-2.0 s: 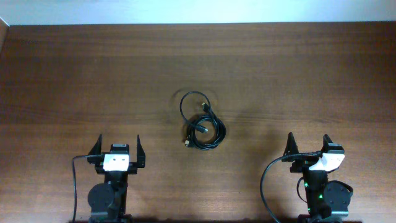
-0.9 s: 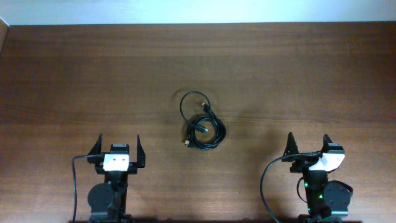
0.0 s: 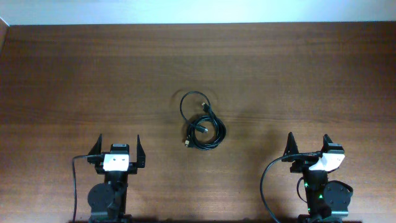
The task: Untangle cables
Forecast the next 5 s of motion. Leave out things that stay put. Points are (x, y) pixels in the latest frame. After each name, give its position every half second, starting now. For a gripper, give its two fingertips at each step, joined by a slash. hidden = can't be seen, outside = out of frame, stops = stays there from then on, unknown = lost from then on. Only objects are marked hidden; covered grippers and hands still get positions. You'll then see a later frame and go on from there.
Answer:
short black cable: (205, 131) (205, 131) (205, 131) (205, 131) (205, 131) (204, 130) (199, 125) (194, 121) (194, 120) (202, 124) (204, 113)
long black cable: (200, 118) (200, 118) (200, 118) (200, 118) (200, 118) (200, 118) (197, 117) (194, 116) (196, 114) (204, 108) (204, 96)
thin coiled black cable: (207, 132) (207, 132) (207, 132) (207, 132) (207, 132) (206, 131) (201, 126) (196, 121) (196, 120) (202, 125) (205, 113)
robot's left gripper: (103, 135)/(137, 136) (108, 131)/(143, 135) (130, 101)/(161, 119) (139, 117)/(166, 123) (141, 130)/(166, 126) (143, 124)/(167, 122) (144, 132)/(169, 129) (145, 122)/(164, 114) (163, 102)/(174, 101) (162, 108)/(174, 97) (195, 115)/(200, 127)
robot's right gripper: (291, 134)/(323, 136) (290, 131)/(322, 131) (289, 133)/(325, 126) (281, 135)/(311, 119) (202, 146)/(218, 135) (191, 147)/(195, 143) (170, 116)/(171, 115) (179, 112)/(179, 111) (189, 107)/(189, 107) (207, 92)/(207, 92) (199, 68)/(199, 68)

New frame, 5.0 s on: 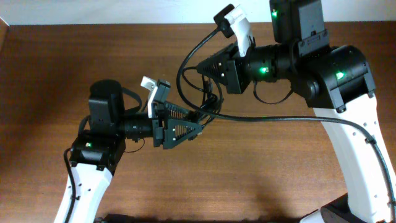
short black cable: (204, 113) (203, 114) (206, 124) (206, 124) (207, 119) (232, 117) (225, 109) (207, 120) (203, 129) (200, 141) (197, 155)
long black cable: (204, 96) (204, 99) (205, 104) (203, 110) (204, 105) (242, 94) (247, 81) (226, 97) (220, 105) (227, 128) (236, 157)
thin coiled black cable: (205, 113) (204, 115) (204, 121) (204, 126) (206, 119) (233, 111) (228, 100) (213, 112) (206, 125) (203, 140) (201, 156)
robot's left gripper: (195, 115)/(200, 127) (195, 116)/(201, 129) (197, 124)/(197, 124) (198, 128)/(198, 129) (199, 118)/(199, 119) (210, 123)/(210, 125) (187, 116)/(185, 127) (181, 111)/(187, 112) (194, 125)/(205, 132) (188, 127)/(196, 134) (188, 132)/(195, 137)
robot's right gripper: (199, 68)/(199, 68) (197, 72)/(197, 72) (195, 62)/(195, 62) (278, 63)/(284, 62) (220, 99)/(234, 86) (239, 79)/(239, 79) (248, 53)/(248, 53) (228, 56)/(228, 56) (216, 56)/(216, 56) (211, 66)/(211, 66) (206, 49)/(206, 47)

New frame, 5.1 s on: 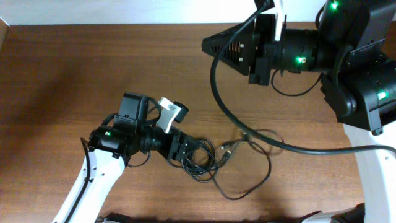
short black cable: (197, 158) (197, 157) (199, 156) (199, 156) (190, 124) (182, 92) (175, 77) (169, 83) (144, 119) (181, 112) (213, 100)
long black cable: (238, 162) (241, 164) (244, 164) (244, 164) (225, 146) (206, 128) (194, 120) (210, 116) (254, 120) (229, 152) (229, 152)
thin coiled black cable: (200, 159) (202, 159) (207, 159) (207, 159) (197, 133) (187, 108) (178, 92) (192, 92) (232, 116) stops
robot's left gripper: (186, 137)/(199, 145) (158, 159)/(179, 154) (180, 155)/(200, 149) (200, 148)/(216, 147) (191, 121)/(191, 121) (175, 67)/(175, 67) (167, 63)/(167, 63) (161, 57)/(162, 58) (112, 69)/(114, 70) (165, 67)/(165, 67) (168, 66)/(191, 66)
robot's right gripper: (203, 46)/(204, 45) (234, 95)/(243, 89) (235, 95)/(245, 88) (239, 93)/(249, 86) (243, 105)/(260, 94) (217, 106)/(230, 97) (195, 111)/(203, 103) (223, 88)/(223, 88) (249, 76)/(249, 76) (189, 92)/(194, 77) (200, 80)/(200, 80)

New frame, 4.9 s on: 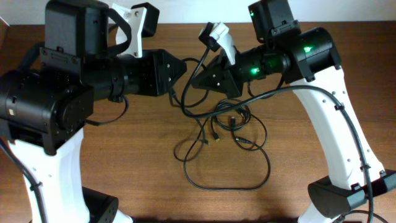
short black cable: (191, 108) (303, 65) hidden hidden hidden hidden hidden hidden hidden hidden hidden
long black cable: (229, 152) (229, 152) (229, 152) (229, 152) (229, 152) (229, 152) (228, 151) (228, 141) (234, 121) (220, 121) (207, 111)
thin coiled black cable: (231, 115) (231, 115) (231, 115) (231, 115) (231, 115) (231, 115) (229, 115) (222, 110) (224, 100) (202, 107) (201, 129)
robot's left gripper: (177, 67)/(186, 67) (156, 66)/(185, 67) (155, 64)/(184, 67) (155, 65)/(184, 67) (156, 64)/(183, 67) (154, 64)/(185, 67) (154, 64)/(185, 67) (154, 64)/(185, 68) (199, 94)/(212, 102) (189, 94)/(201, 95) (180, 94)/(199, 93)
robot's right gripper: (193, 83)/(193, 83) (338, 40)/(338, 40) outside (335, 58)/(365, 73) (241, 122)/(271, 117) (261, 131)/(276, 130) (261, 139)/(268, 139) (251, 92)/(251, 92) (228, 76)/(228, 76) (207, 71)/(207, 71) (196, 54)/(196, 54)

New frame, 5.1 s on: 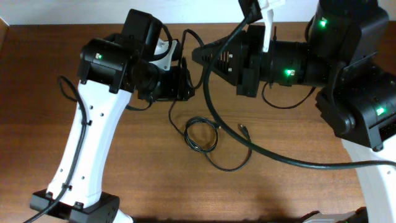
long black cable: (204, 108) (204, 108) (209, 105) (205, 98) (177, 81) (194, 79) (261, 68) (378, 104) (381, 114) (384, 125) (385, 129)
thin coiled black cable: (202, 134) (202, 127) (209, 122) (210, 130) (191, 147) stops
robot's left gripper: (175, 93)/(195, 92) (181, 98)/(181, 98) (195, 58)/(207, 61) (176, 68)/(176, 68) (155, 24)/(155, 24) (154, 34)/(182, 45) (156, 59)/(186, 66) (154, 72)/(184, 80) (154, 79)/(183, 86) (145, 93)/(174, 98) (142, 95)/(171, 100)
robot's right gripper: (195, 55)/(195, 55) (191, 64)/(191, 64) (191, 76)/(191, 76) (212, 71)/(223, 66) (193, 93)/(209, 73) (194, 59)/(194, 59) outside outside outside (248, 68)/(280, 69) (201, 155)/(221, 152)

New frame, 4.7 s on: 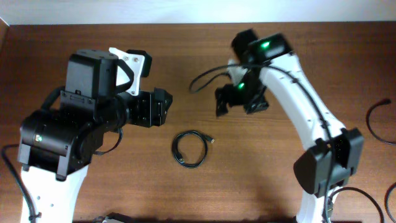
thin coiled black cable: (191, 149) (191, 149) (184, 148) (204, 136) (204, 136) (198, 96) (307, 88) hidden hidden hidden hidden
robot's left gripper: (143, 94)/(172, 99) (142, 97)/(171, 101) (142, 97)/(171, 102) (142, 96)/(171, 101) (141, 94)/(172, 99) (141, 94)/(172, 100) (140, 95)/(173, 100) (142, 93)/(175, 98) (144, 81)/(175, 87) (108, 133)/(143, 130) (107, 128)/(144, 122)
robot's right gripper: (219, 113)/(247, 110) (193, 154)/(209, 153) (198, 151)/(199, 151) (192, 113)/(224, 108) (218, 137)/(232, 134) (204, 99)/(204, 99) (299, 3)/(299, 3) outside (361, 49)/outside (316, 152)/(356, 151) (313, 150)/(355, 149)

